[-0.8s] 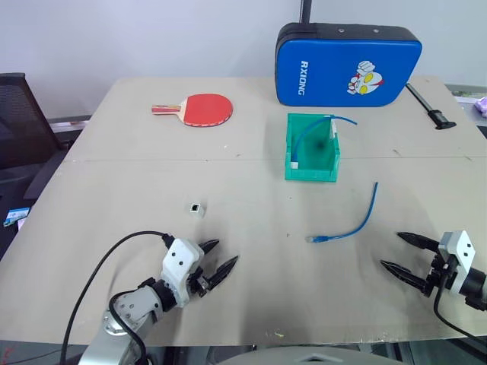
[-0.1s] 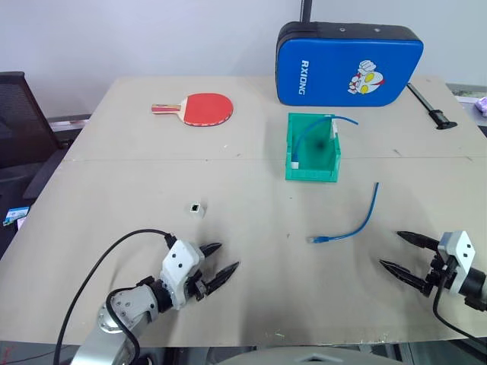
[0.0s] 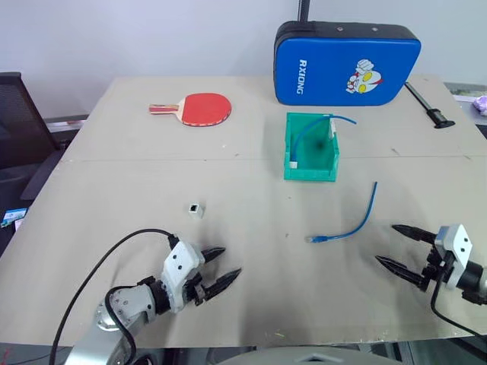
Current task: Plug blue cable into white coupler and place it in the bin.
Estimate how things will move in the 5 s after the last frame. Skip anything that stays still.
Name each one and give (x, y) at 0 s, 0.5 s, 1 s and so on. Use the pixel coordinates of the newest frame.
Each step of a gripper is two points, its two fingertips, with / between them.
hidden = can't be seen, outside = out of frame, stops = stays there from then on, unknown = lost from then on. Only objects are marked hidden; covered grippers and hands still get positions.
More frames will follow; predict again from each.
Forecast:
blue network cable: (357, 229) (348, 223) (340, 218) (330, 211) (322, 204) (322, 203) (337, 187) (357, 170) (363, 169) (362, 167) (362, 159)
left gripper: (226, 249)/(242, 268) (232, 239)/(245, 268) (238, 230)/(249, 267) (246, 215)/(256, 254) (258, 195)/(266, 227) (272, 205)/(276, 218) (296, 200)/(298, 204) (317, 191)/(318, 194) (322, 187)/(324, 193) (311, 183)/(316, 192) (260, 193)/(269, 200)
right gripper: (391, 226)/(374, 256) (353, 221)/(342, 243) (315, 216)/(310, 229) (298, 203)/(294, 219) (322, 186)/(312, 217) (349, 208)/(333, 236) (343, 202)/(328, 224) (325, 180)/(317, 193) (323, 170)/(320, 176) (324, 166)/(322, 172) (328, 157)/(325, 162)

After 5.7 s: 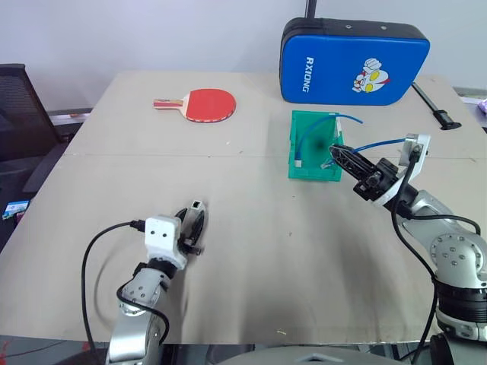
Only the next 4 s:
blue network cable: (362, 148) (341, 140) (314, 131) (310, 128) (307, 130) (304, 132) (310, 127) (333, 109) (324, 121)
white coupler: (197, 208) (222, 190) (251, 170) (258, 167) (259, 175) (259, 177) (264, 171) (302, 138) (307, 150)
left gripper: (189, 208)/(204, 210) (216, 186)/(229, 190) (248, 165)/(259, 170) (256, 161)/(266, 168) (256, 169)/(266, 176) (256, 172)/(266, 179) (261, 160)/(281, 174) (265, 135)/(285, 147) (262, 146)/(281, 157)
right gripper: (333, 144)/(330, 149) (302, 144)/(298, 149) (263, 144)/(259, 150) (256, 144)/(252, 151) (255, 154)/(252, 161) (256, 158)/(253, 164) (263, 152)/(259, 158) (303, 116)/(301, 121) (350, 127)/(328, 137)

